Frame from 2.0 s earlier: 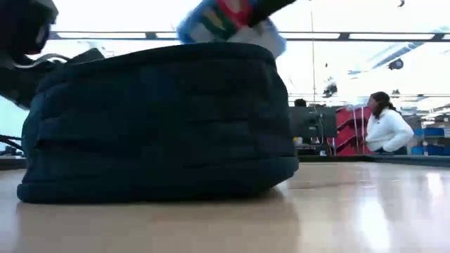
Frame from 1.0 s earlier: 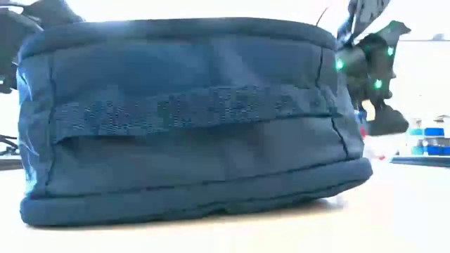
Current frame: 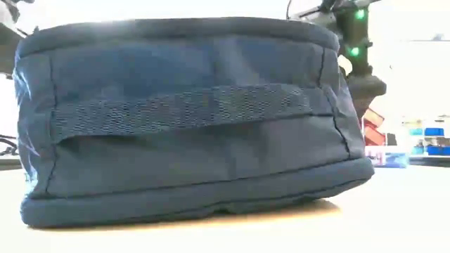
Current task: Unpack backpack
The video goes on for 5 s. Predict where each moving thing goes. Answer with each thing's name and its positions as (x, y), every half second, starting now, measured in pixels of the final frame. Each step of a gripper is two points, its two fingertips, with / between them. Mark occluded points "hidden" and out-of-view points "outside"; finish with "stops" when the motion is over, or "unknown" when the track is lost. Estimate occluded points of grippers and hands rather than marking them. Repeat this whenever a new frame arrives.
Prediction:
dark navy fabric bag: (191, 121) (191, 121) (205, 128) (214, 135) (214, 136) (188, 135) (143, 132) (115, 130) stops
grey case with coloured slots: hidden hidden hidden hidden (211, 88) (229, 83) (260, 74) (284, 85) (298, 127) (303, 139) (305, 143)
left gripper: (60, 95)/(74, 84) (53, 60)/(72, 58) (89, 101)/(115, 98) (129, 146)/(151, 137) (150, 152)/(163, 144) (118, 148)/(128, 140) (51, 137)/(64, 129) (11, 130)/(25, 123) outside outside outside
right gripper: (348, 130)/(320, 123) (301, 79)/(271, 74) (268, 83)/(238, 75) (249, 103)/(231, 94) (224, 110)/(229, 105) (232, 101)/(244, 99) (261, 81)/(271, 82) (288, 86)/(287, 88) (312, 130)/(287, 129) (318, 142)/(288, 140) (319, 145)/(289, 143)

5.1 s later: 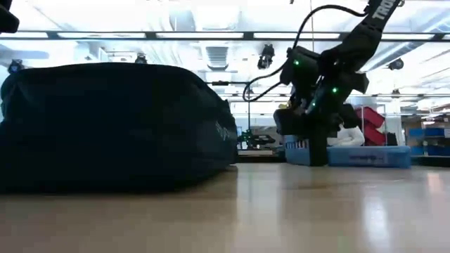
dark navy fabric bag: (112, 129) (112, 129) (112, 129) (113, 132) (114, 136) (114, 135) (116, 136) (117, 138) (117, 142) (121, 136) (127, 122)
left gripper: outside outside outside (53, 126)/(77, 112) (76, 148)/(88, 142) (81, 149)/(88, 144) (81, 150)/(88, 145) (81, 150)/(88, 145) (81, 150)/(88, 145) (85, 142)/(92, 138) (92, 129)/(98, 124)
right gripper: (319, 145)/(289, 144) (316, 137)/(278, 132) (298, 97)/(274, 94) (221, 76)/(201, 63) (189, 116)/(176, 105) (179, 107)/(172, 102) (173, 59)/(168, 55) (179, 94)/(167, 85) (180, 134)/(165, 123) (178, 120)/(164, 110) (175, 74)/(167, 66)

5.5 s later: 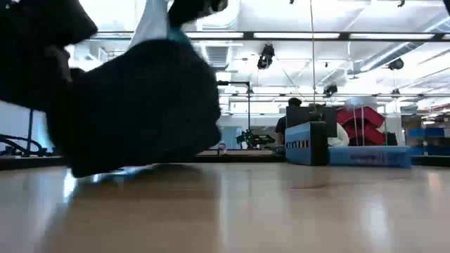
dark navy fabric bag: (134, 109) (158, 138) (177, 143) (205, 143) (244, 143) (283, 143) (301, 143) (287, 144) (257, 142) (230, 143) hidden
white mesh pouch with blue zipper: (151, 77) (172, 84) (180, 53) (219, 23) (261, 14) (302, 5) (334, 18) (352, 61) (285, 95) (297, 98) (299, 98)
left gripper: (98, 116)/(104, 111) (107, 102)/(111, 97) (116, 107)/(119, 101) (124, 135)/(127, 130) (127, 127)/(130, 121) (130, 119)/(133, 112) (132, 115)/(135, 108) (130, 116)/(134, 109) (130, 104)/(134, 97) (151, 67)/(154, 59) (167, 50)/(169, 43)
right gripper: (173, 27)/(169, 21) (171, 35)/(167, 31) (179, 0)/(174, 0) outside outside outside outside outside (231, 37)/(228, 32) (252, 30)/(248, 25) outside

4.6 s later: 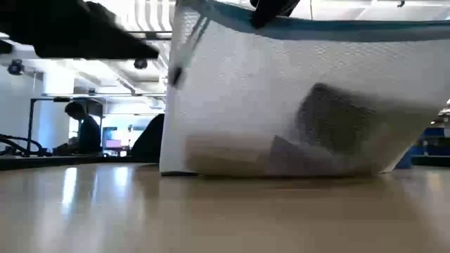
white mesh pouch with blue zipper: (299, 98) (299, 98) (299, 98) (294, 93) (283, 86) (266, 90) (249, 93) (229, 92) (184, 87) (150, 85) (131, 85)
left gripper: (156, 58)/(158, 51) (170, 48)/(172, 41) (184, 38)/(186, 30) (192, 20)/(194, 15) (183, 0)/(185, 0) (171, 5)/(172, 1) (154, 15)/(155, 7) (130, 7)/(132, 4) (75, 0)/(77, 0) outside outside
right gripper: (257, 28)/(252, 23) outside outside outside outside outside (200, 3)/(195, 0) (209, 10)/(204, 4) (208, 8)/(203, 3) (188, 4)/(183, 0) (162, 5)/(156, 0)

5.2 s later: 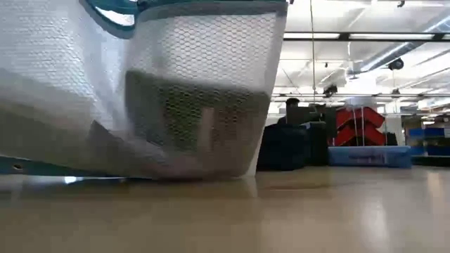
white mesh pouch with blue zipper: (123, 86) (119, 86) (117, 86) (121, 87) (127, 88) (127, 88) (127, 88) (124, 89) (127, 89) (133, 88) (139, 86)
right gripper: (151, 6)/(146, 0) (149, 11)/(144, 5) (152, 13)/(147, 7) (218, 22)/(213, 16) (280, 28)/(275, 22) (220, 7)/(212, 0) (194, 10)/(187, 2) (180, 20)/(172, 12) (209, 27)/(201, 20) (265, 30)/(258, 24) (321, 33)/(315, 29)

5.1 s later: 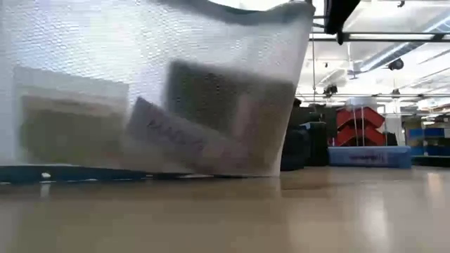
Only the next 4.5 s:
white mesh pouch with blue zipper: (141, 86) (139, 84) (137, 81) (134, 83) (177, 89) (178, 95) (147, 100) (116, 105) (116, 110) (116, 115)
left gripper: outside outside outside outside (72, 8)/(72, 0) outside outside outside outside (81, 25)/(81, 18)
right gripper: (332, 34)/(326, 30) (339, 13)/(334, 7) (311, 14)/(305, 8) outside (207, 53)/(193, 39) (207, 64)/(193, 49) (206, 83)/(193, 67) (205, 103)/(193, 84) (198, 134)/(188, 108) (191, 166)/(182, 132)

